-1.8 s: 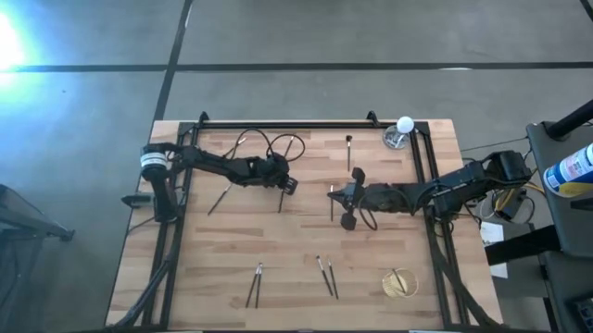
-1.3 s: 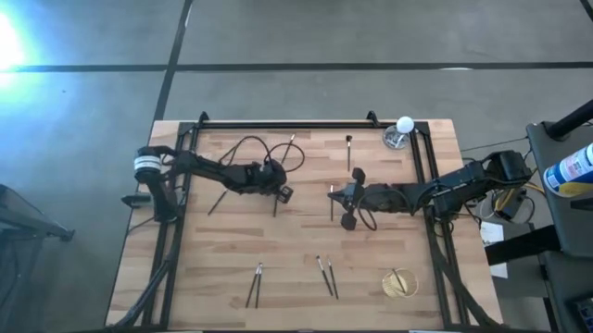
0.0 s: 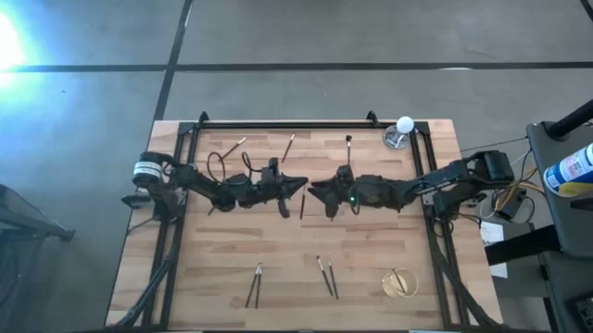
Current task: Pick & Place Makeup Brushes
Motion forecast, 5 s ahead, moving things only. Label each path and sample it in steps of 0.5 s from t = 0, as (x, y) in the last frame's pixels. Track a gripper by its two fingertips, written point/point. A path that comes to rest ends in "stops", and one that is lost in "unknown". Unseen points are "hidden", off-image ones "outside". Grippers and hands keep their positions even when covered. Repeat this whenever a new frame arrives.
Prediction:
black makeup brush: (303, 200) (322, 207) (340, 215) (359, 222) (385, 256) (393, 271) (398, 280) stops
robot's left gripper: (307, 179)/(307, 179) (308, 180)/(308, 180) (298, 181)/(298, 185) (288, 188)/(288, 192) (288, 190)/(289, 194) (288, 190)/(289, 194) (288, 192)/(289, 196) (288, 192)/(289, 196) (287, 196)/(287, 198) (285, 207)/(285, 207) (260, 239)/(261, 240)
robot's right gripper: (308, 190)/(311, 185) (301, 190)/(302, 188) (313, 193)/(313, 193) (354, 216)/(355, 215) (380, 251)/(380, 251) (391, 271)/(391, 270) (394, 274)/(395, 273) (402, 280)/(404, 275) (378, 254)/(378, 254) (345, 212)/(345, 212) (339, 198)/(339, 198)

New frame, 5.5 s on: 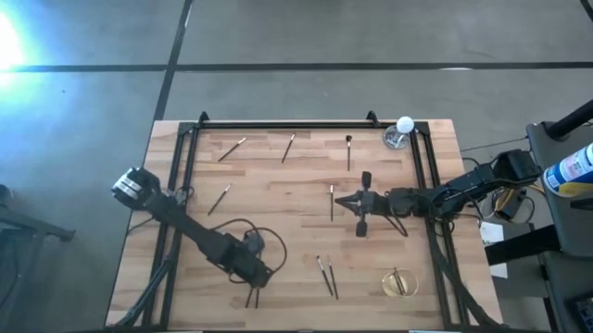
black makeup brush: (252, 287) (252, 287) (251, 287) (245, 285) (245, 273) (261, 252) (277, 231) stops
robot's left gripper: (254, 265)/(260, 269) (251, 268)/(258, 273) (247, 266)/(253, 269) (248, 261)/(250, 262) (251, 258)/(251, 258) (266, 236)/(266, 236) (284, 214)/(284, 214) (281, 208)/(281, 208) (286, 204)/(290, 207) stops

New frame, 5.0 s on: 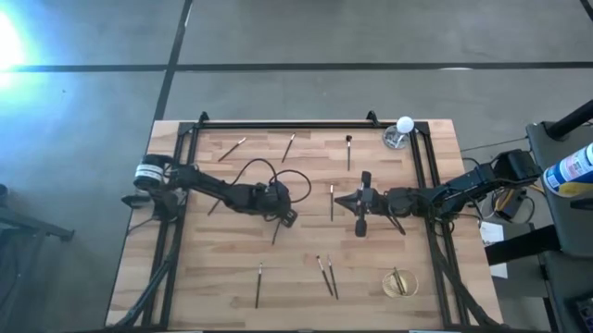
black makeup brush: (279, 227) (278, 220) (278, 221) (279, 221) (276, 217) (277, 207) (289, 197) (295, 193) (296, 193) (298, 192) (329, 217)
robot's left gripper: (286, 206)/(286, 206) (296, 190)/(296, 190) (281, 195)/(283, 197) (290, 201)/(292, 204) (288, 201)/(290, 202) (292, 191)/(292, 191) (299, 177)/(299, 177) (300, 181)/(300, 181) (300, 182)/(300, 182) (299, 182)/(299, 182) (292, 182)/(293, 185)
robot's right gripper: (334, 200)/(335, 200) (334, 200)/(334, 200) (333, 204)/(334, 200) (333, 204)/(334, 200) (333, 204)/(334, 201) (333, 204)/(334, 201) (328, 206)/(329, 201) (301, 197)/(303, 188) (296, 190)/(297, 185) (294, 189)/(294, 188) (316, 206)/(316, 206)

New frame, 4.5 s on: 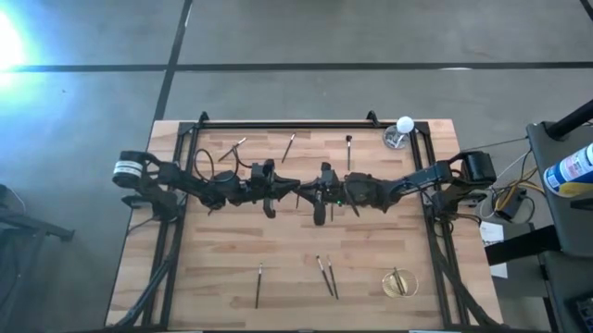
black makeup brush: (298, 192) (329, 217) (361, 242) (396, 268) (398, 275) (401, 280) stops
robot's left gripper: (299, 182)/(299, 182) (292, 182)/(293, 185) (293, 186)/(293, 189) (293, 188)/(293, 191) (293, 189)/(294, 192) (293, 189)/(294, 192) (293, 187)/(293, 190) (292, 187)/(292, 187) (275, 161)/(275, 161) (283, 150)/(286, 151) (281, 157)/(285, 159)
robot's right gripper: (294, 189)/(294, 188) (316, 206)/(316, 206) (362, 249)/(362, 248) (389, 267)/(389, 266) (391, 274)/(391, 273) (392, 279)/(393, 274) (374, 253)/(374, 253) (338, 222)/(338, 222) (326, 211)/(326, 211) stops

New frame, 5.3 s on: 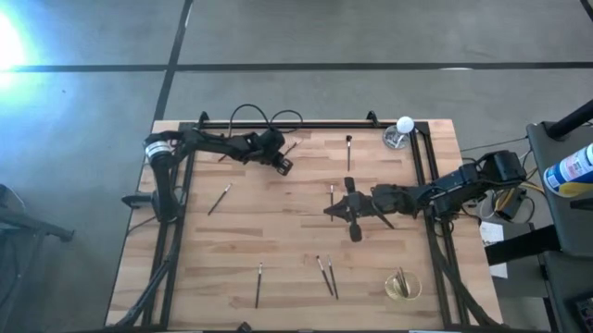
black makeup brush: (289, 150) (282, 154) (283, 167) (299, 178) (313, 180) (326, 182) (344, 191) (379, 231) (400, 273) (399, 281) hidden
robot's left gripper: (279, 160)/(280, 161) (270, 166)/(270, 166) (273, 176)/(273, 176) (288, 193)/(288, 193) (290, 196)/(290, 196) (289, 190)/(290, 192) (284, 188)/(286, 192) stops
robot's right gripper: (324, 212)/(324, 212) (325, 212)/(325, 212) (327, 203)/(327, 203) (311, 190)/(311, 184) (304, 181)/(305, 173) (306, 175)/(306, 175) (345, 182)/(345, 181) (370, 222)/(370, 221) (397, 265)/(397, 265) (396, 270)/(396, 269) (401, 278)/(402, 276)

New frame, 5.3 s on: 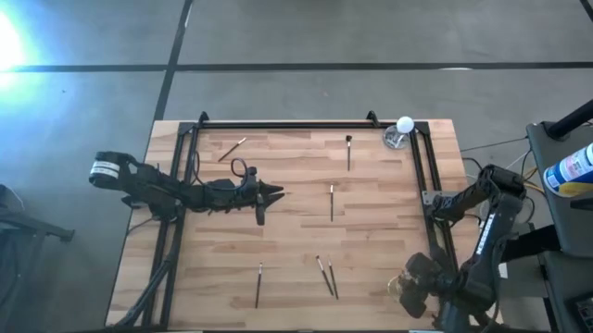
black makeup brush: (324, 276) (324, 276) (324, 276) (324, 276) (324, 276) (338, 272) (351, 268) (364, 265) (379, 272) (393, 280) (405, 287)
thin black makeup brush: (333, 278) (333, 278) (333, 278) (333, 278) (333, 278) (344, 274) (356, 270) (367, 266) (381, 274) (395, 282) (406, 288)
robot's left gripper: (284, 189)/(285, 194) (283, 191)/(283, 191) (275, 183)/(275, 183) stops
robot's right gripper: (403, 280)/(408, 273) (357, 262)/(358, 261) (326, 263)/(327, 261) (313, 259)/(319, 255) (315, 260)/(319, 256) (319, 258)/(319, 257) (314, 247)/(314, 246) (352, 246)/(352, 246) (387, 258)/(387, 258) (398, 275)/(398, 275) (400, 279)/(401, 279)

